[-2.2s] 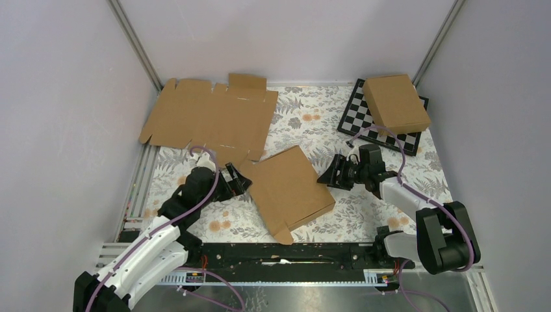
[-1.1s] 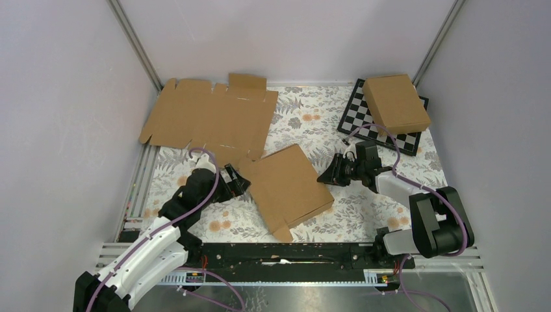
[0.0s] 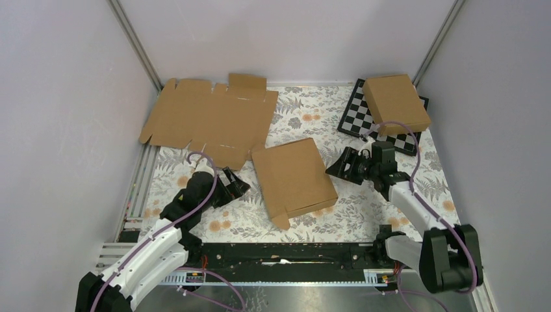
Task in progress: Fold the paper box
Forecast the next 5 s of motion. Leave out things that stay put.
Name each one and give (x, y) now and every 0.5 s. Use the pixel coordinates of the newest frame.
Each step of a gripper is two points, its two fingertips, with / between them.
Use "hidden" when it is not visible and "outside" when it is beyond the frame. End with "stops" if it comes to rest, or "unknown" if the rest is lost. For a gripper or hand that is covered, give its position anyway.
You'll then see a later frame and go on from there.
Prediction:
brown cardboard box: (294, 178) (294, 178) (294, 178) (294, 178) (294, 178) (295, 178) (303, 170) (317, 157) (320, 158) (315, 166) (308, 172)
robot's left gripper: (230, 194)/(248, 185) (230, 194)/(248, 185) (231, 193)/(249, 184) (231, 194)/(249, 185) (232, 194)/(249, 185) (236, 201)/(253, 191) (241, 199)/(255, 190) (289, 184)/(290, 184) (313, 175)/(314, 175) (308, 190)/(310, 191) (301, 189)/(304, 190)
robot's right gripper: (326, 171)/(339, 175) (344, 169)/(344, 169) (338, 173)/(339, 173) (331, 174)/(334, 175) (329, 176)/(331, 177) (331, 176)/(331, 176) (336, 174)/(336, 174) (336, 181)/(336, 181) (325, 179)/(325, 179) (322, 180)/(324, 180) (322, 175)/(330, 175)

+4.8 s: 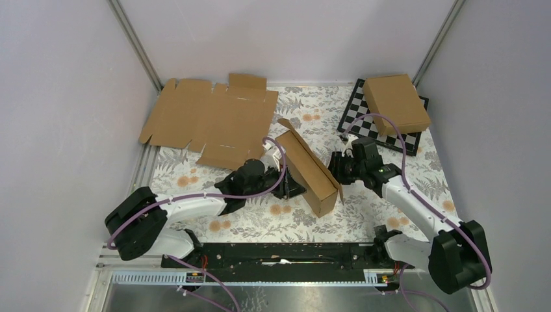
brown cardboard box: (308, 172) (307, 172) (310, 171) (312, 170) (315, 170) (316, 173) (313, 180) stops
robot's left gripper: (303, 188)/(306, 189) (302, 186)/(306, 188) (303, 186)/(307, 188) (305, 186)/(308, 187) (306, 186)/(309, 187) (265, 150)/(274, 151) (254, 129)/(270, 136) (270, 128)/(280, 140) (279, 129)/(282, 135) (289, 136)/(290, 138) (288, 129)/(293, 137)
robot's right gripper: (321, 178)/(327, 178) (321, 164)/(340, 163) (310, 174)/(326, 173) (309, 181)/(328, 176) (309, 193)/(330, 185) (317, 194)/(332, 188) (319, 201)/(332, 193) stops

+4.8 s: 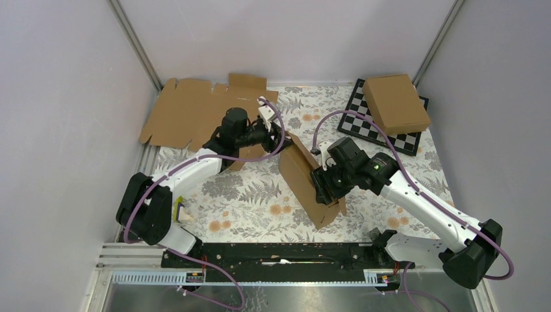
brown cardboard box: (311, 181) (310, 180) (309, 180) (308, 178) (307, 176) (307, 174) (307, 171) stops
robot's left gripper: (285, 131)/(293, 141) (290, 131)/(293, 135) (291, 133)/(291, 134) (289, 131)/(290, 132) (288, 134)/(288, 134) (283, 136)/(283, 136) (280, 136)/(280, 137) stops
robot's right gripper: (317, 200)/(330, 192) (317, 200)/(329, 192) (316, 199)/(328, 190) (314, 197)/(327, 189) (314, 198)/(327, 189) (314, 195)/(333, 184) (326, 187)/(348, 181) (341, 189)/(344, 188) (341, 186)/(341, 186) stops

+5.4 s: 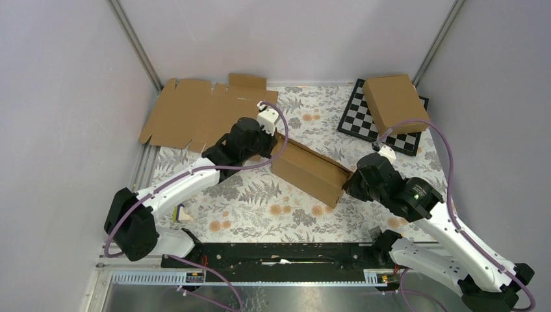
robot's right gripper: (344, 186)/(344, 186) (336, 185)/(348, 187) (332, 174)/(355, 172) (340, 183)/(346, 182) (342, 183)/(346, 182) (339, 184)/(355, 182) (352, 177)/(352, 177) (348, 188)/(348, 188) (337, 183)/(360, 181) (345, 163)/(345, 163) (338, 182)/(338, 182)

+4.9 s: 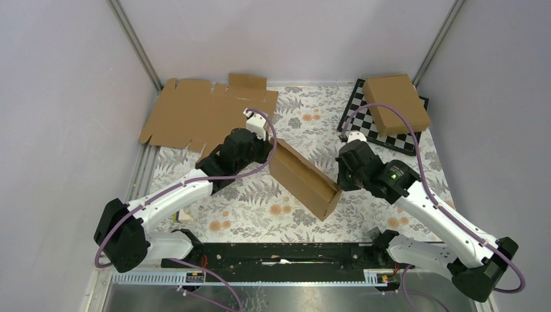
robot's left gripper: (272, 146)/(272, 146) (274, 145)/(274, 145) (275, 146)/(275, 146) (276, 146)/(276, 146) (276, 146)/(276, 146) (276, 145)/(276, 145) (276, 145)/(276, 145) (267, 148)/(275, 151) (241, 147)/(264, 148) (259, 129)/(278, 125) (263, 143)/(276, 141)
robot's right gripper: (338, 181)/(338, 181) (323, 176)/(336, 171) (320, 186)/(328, 181) (319, 174)/(336, 164) (318, 179)/(326, 174) (309, 187)/(324, 175) (308, 194)/(326, 176) (314, 192)/(327, 177) stops

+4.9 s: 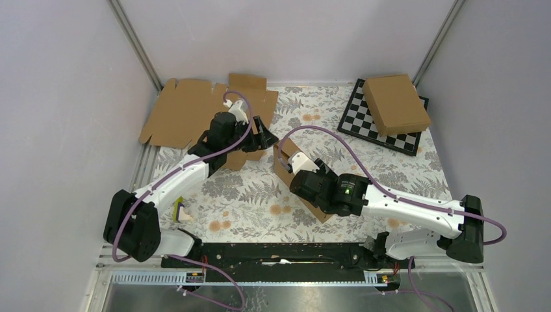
brown cardboard box: (307, 178) (307, 178) (306, 178) (305, 178) (305, 178) (305, 178) (307, 178) (306, 179) (306, 180) (317, 164) (357, 114)
robot's left gripper: (264, 141)/(277, 139) (264, 145)/(275, 143) (264, 144)/(274, 143) (264, 145)/(274, 143) (263, 145)/(274, 143) (264, 144)/(274, 143) (266, 144)/(275, 143) (264, 145)/(274, 145) (261, 146)/(274, 146) (242, 154)/(260, 154) (233, 163)/(252, 163)
robot's right gripper: (314, 190)/(327, 177) (309, 195)/(328, 176) (313, 187)/(334, 171) (330, 198)/(330, 198) (326, 196)/(326, 196) (330, 196)/(330, 196) (310, 188)/(333, 175) (299, 179)/(321, 166) (300, 189)/(314, 179) (311, 172)/(324, 163) (345, 126)/(357, 118)

